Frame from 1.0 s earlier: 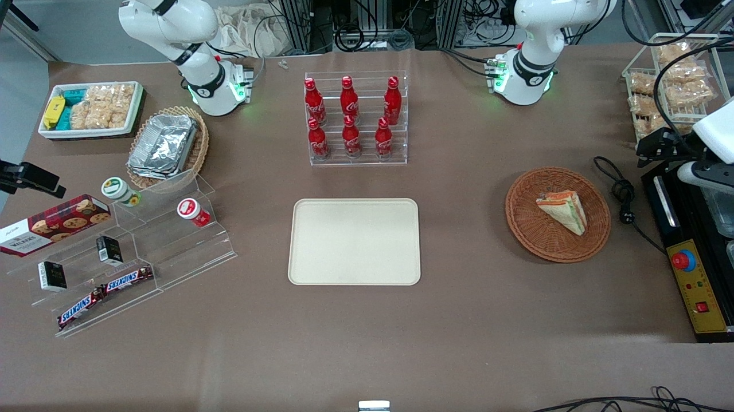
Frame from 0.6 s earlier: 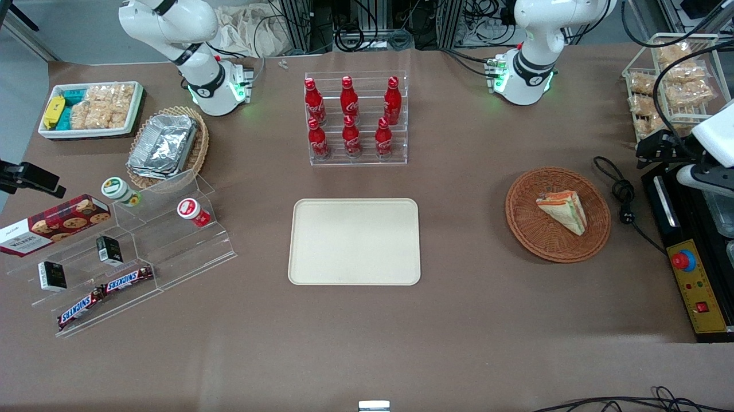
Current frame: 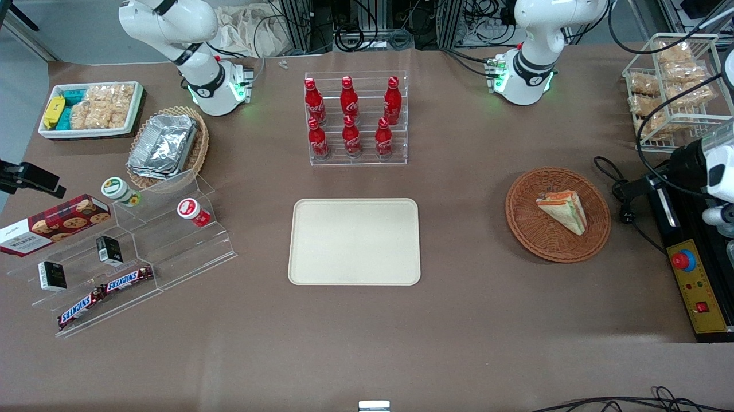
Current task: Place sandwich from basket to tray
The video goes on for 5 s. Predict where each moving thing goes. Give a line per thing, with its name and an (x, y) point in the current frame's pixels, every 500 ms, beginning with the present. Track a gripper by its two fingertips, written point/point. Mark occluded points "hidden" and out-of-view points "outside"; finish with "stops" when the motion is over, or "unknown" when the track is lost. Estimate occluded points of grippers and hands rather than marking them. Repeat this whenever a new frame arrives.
triangular sandwich: (564, 211) (564, 211) (564, 211) (564, 211) (564, 210) (564, 209) (564, 211) (564, 211) (564, 211) (568, 208) (552, 202)
gripper: (622, 200)/(655, 184) (601, 226)/(614, 198) (579, 228)/(586, 198) (573, 226)/(579, 197) (573, 225)/(578, 196) (577, 224)/(581, 196) (584, 217)/(589, 189) (573, 216)/(580, 188) (559, 214)/(567, 190) (565, 205)/(569, 196) (547, 192)/(551, 187)

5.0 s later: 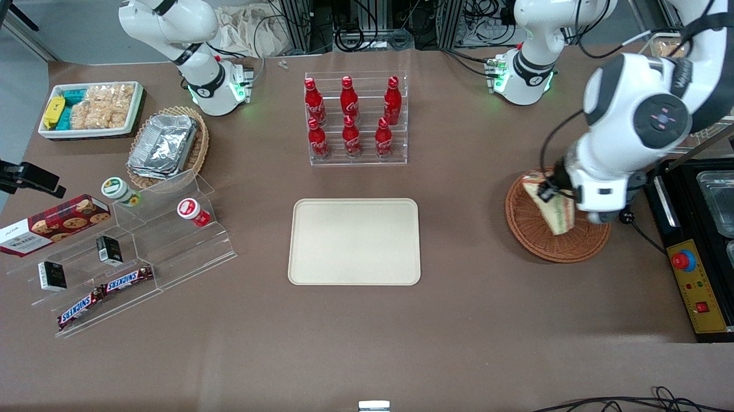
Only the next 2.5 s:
triangular sandwich: (552, 201) (442, 238) (400, 256) stops
gripper: (543, 192)/(548, 187) (421, 223)/(427, 221) (399, 245)/(405, 244) (388, 248)/(411, 239) (443, 240)/(481, 224) (592, 197)/(639, 196)

